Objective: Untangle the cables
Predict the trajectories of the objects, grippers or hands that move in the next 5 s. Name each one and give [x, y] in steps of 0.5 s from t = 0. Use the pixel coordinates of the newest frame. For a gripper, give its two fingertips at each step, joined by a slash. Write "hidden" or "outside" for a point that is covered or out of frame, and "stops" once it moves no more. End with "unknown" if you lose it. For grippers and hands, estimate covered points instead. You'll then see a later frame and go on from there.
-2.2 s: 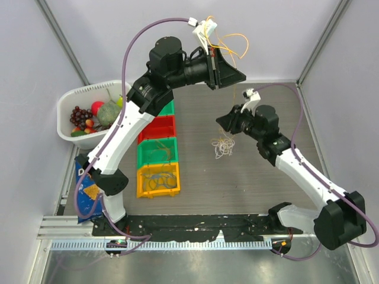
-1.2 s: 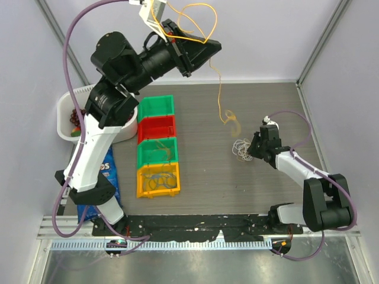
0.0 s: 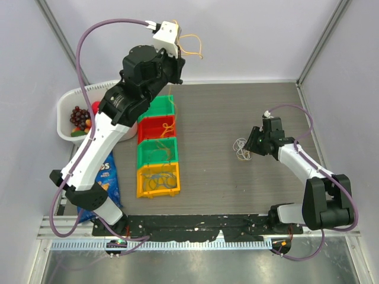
long yellow cable: [176, 77] [168, 78] [166, 76] [157, 75] [143, 73] [150, 69] [158, 88] [155, 96] [161, 117] [164, 123] [165, 124]
robot's left gripper: [184, 60]/[184, 60] [170, 59]/[171, 59] [168, 49]/[168, 50] [164, 48]/[164, 48] [141, 53]/[141, 53] [151, 43]/[151, 43] [153, 68]/[153, 68] [154, 86]/[154, 86] [156, 125]/[157, 125] [147, 142]/[148, 142] [148, 135]/[148, 135]
robot's right gripper: [245, 148]/[251, 150] [244, 147]/[251, 149] [244, 144]/[250, 146] [241, 140]/[248, 143] [239, 141]/[245, 143] stops

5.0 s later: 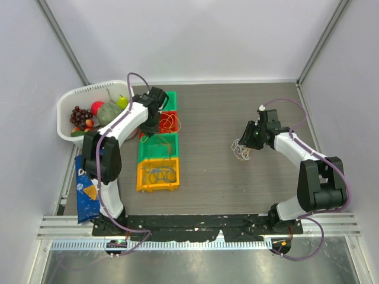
long yellow cable: [165, 124] [169, 127] [172, 130] [172, 130] [172, 129] [166, 116] [162, 118] [159, 123] [159, 126] stops
white cable: [241, 150] [240, 150] [239, 151] [235, 150] stops
white cable: [242, 150] [242, 150] [241, 150] [236, 149] [235, 149] stops
yellow cable: [245, 150] [244, 150] [242, 150] [236, 147] [235, 147] stops
robot's left gripper: [148, 136]/[149, 136] [144, 127]/[153, 128] [159, 120]/[174, 122] [159, 120]/[175, 121] [146, 123]/[164, 124] [137, 126]/[156, 126] [130, 128]/[150, 129] [126, 131]/[147, 131] [125, 130]/[147, 130] [148, 140]/[165, 139] [190, 164]/[206, 168]
robot's right gripper: [240, 143]/[246, 146] [239, 143]/[246, 146] [237, 144]/[243, 147] [202, 120]/[214, 119] [189, 133]/[194, 132] [185, 107]/[185, 107] [167, 95]/[167, 95] [172, 119]/[172, 119] [165, 126]/[171, 124] [201, 130]/[215, 129] [234, 149]/[246, 151]

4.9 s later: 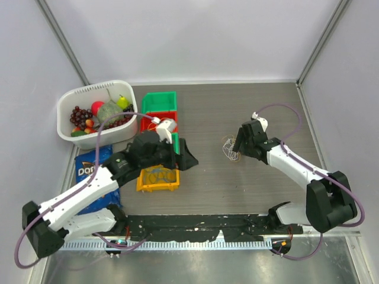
white cable: [233, 150] [228, 150] [215, 159] [212, 161] [198, 152] [201, 153] [203, 154] [207, 154] [208, 154] [209, 153] [207, 151]
white cable: [233, 149] [229, 149] [215, 158] [213, 160] [197, 152] [200, 152] [203, 153] [207, 154] [207, 153] [208, 152] [210, 150]
yellow cable: [233, 147] [229, 147] [216, 157] [213, 157] [194, 151] [197, 150] [201, 150] [205, 151] [205, 150] [206, 149] [208, 147]
robot's left gripper: [182, 158]/[197, 161] [194, 158]/[208, 163] [196, 158]/[206, 161] [207, 160]/[207, 160] [204, 145]/[205, 145] [204, 133]/[204, 133] [205, 135]/[206, 135] [207, 135]/[207, 135] [207, 135]/[207, 135] [207, 134]/[207, 134] [201, 131]/[202, 131]
robot's right gripper: [235, 148]/[248, 152] [232, 149]/[234, 150] [219, 159]/[220, 159] [217, 161]/[217, 161] [229, 165]/[239, 167] [217, 155]/[226, 152] [213, 157]/[221, 154] [213, 164]/[221, 160] [218, 169]/[225, 164] [213, 169]/[219, 166] [222, 163]/[222, 163]

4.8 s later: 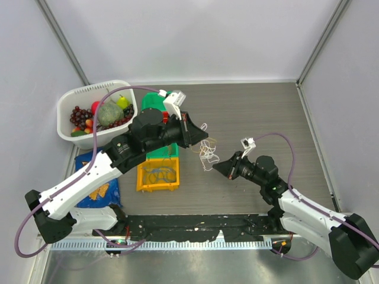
white cable: [208, 153] [206, 147] [205, 141] [204, 145] [204, 157] [204, 168] [210, 169] [219, 162] [229, 156] [241, 158] [251, 151]
white cable: [207, 151] [214, 148] [220, 145] [219, 149] [213, 158] [206, 166] [215, 163] [239, 149] [263, 134] [299, 144] [330, 122]
yellow cable: [205, 147] [213, 145] [221, 143] [220, 147] [213, 155] [206, 164] [218, 158] [247, 139] [276, 121] [316, 119] [335, 118]
robot's left gripper: [207, 134]/[208, 134] [172, 119]/[172, 119] [154, 121]/[154, 121] [182, 125]/[182, 125] [204, 138]/[204, 138] [204, 137]/[204, 137] [204, 137]/[204, 137] [200, 145]/[200, 145] [199, 165]/[199, 165] [198, 170]/[198, 170] [196, 171]/[196, 171]
robot's right gripper: [214, 165]/[214, 165] [254, 164]/[254, 165] [279, 162]/[279, 162] [266, 150]/[275, 158] [218, 161]/[229, 160] [214, 165]/[223, 162] [213, 170]/[215, 169] [220, 156]/[220, 156] [268, 94]/[268, 94] outside outside

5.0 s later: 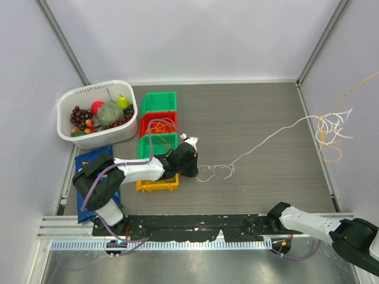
white cable: [252, 152] [243, 140] [251, 149] [257, 157] [236, 164] [238, 166] [231, 167] stops
white cable: [332, 125] [313, 90] [309, 95] [303, 100] [258, 117] [258, 114] [248, 117] [249, 118] [250, 119] [253, 118] [247, 117]
yellow cable: [338, 121] [311, 83] [317, 81] [318, 80] [269, 91] [265, 89] [258, 89] stops
robot's left gripper: [196, 171]/[197, 171] [192, 176]/[193, 176] [194, 177]/[194, 177] [196, 150]/[210, 157] [229, 138]/[241, 150] [245, 136]/[258, 150] [249, 124]/[262, 133] [252, 119]/[263, 126] [246, 128]/[256, 135] [246, 123]/[260, 135] [257, 122]/[266, 129]
robot's right gripper: outside outside outside [320, 30]/[321, 30] [288, 39]/[288, 39] [273, 43]/[274, 43] [268, 46]/[268, 46] [262, 50]/[262, 50] stops

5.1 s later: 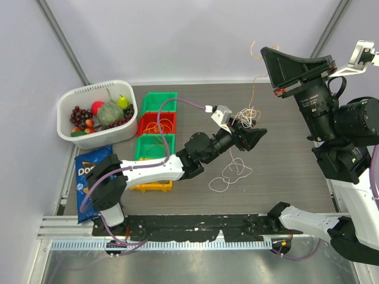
white cable: [232, 168] [231, 173] [229, 176] [229, 176] [229, 176] [229, 178] [229, 178] [226, 180] [222, 184] [220, 186] [223, 185]
white cable: [246, 117] [245, 117] [256, 122] [262, 139] hidden [263, 144] hidden hidden hidden hidden hidden
yellow cable: [256, 90] [256, 94] hidden [264, 144] [273, 160] [269, 149] hidden hidden [268, 143] hidden hidden
robot's left gripper: [257, 122]/[266, 130] [246, 146]/[246, 146] [228, 170]/[228, 170] [226, 179]/[228, 181] [215, 170]/[229, 182] [210, 177]/[222, 189] [204, 176]/[217, 189] [207, 176]/[220, 190] [202, 174]/[217, 188] [213, 173]/[225, 190] [220, 186]/[223, 192]
robot's right gripper: [262, 47]/[262, 47] [267, 45]/[268, 45] [265, 76]/[265, 76] [281, 143]/[281, 143] [254, 146]/[269, 154] [234, 172]/[236, 172] [226, 161]/[236, 164] [238, 166]/[241, 168] [221, 168]/[227, 171] [243, 150]/[258, 157] [244, 152]/[260, 158]

